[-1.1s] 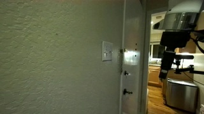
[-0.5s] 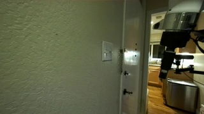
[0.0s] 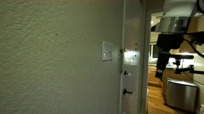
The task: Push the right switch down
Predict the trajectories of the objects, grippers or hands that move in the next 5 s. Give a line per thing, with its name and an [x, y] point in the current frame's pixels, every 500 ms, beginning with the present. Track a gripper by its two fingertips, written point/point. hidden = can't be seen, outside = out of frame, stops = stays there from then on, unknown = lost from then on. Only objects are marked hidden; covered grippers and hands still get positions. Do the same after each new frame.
gripper: [160, 71]/[158, 77] [145, 70]/[142, 75] [137, 68]/[133, 73] [135, 68]/[130, 73] [125, 63]/[119, 66] [121, 57]/[115, 59] [117, 53]/[114, 54] [114, 50]/[111, 49] [111, 49]/[111, 48] [111, 50]/[111, 50] [111, 53]/[111, 53]

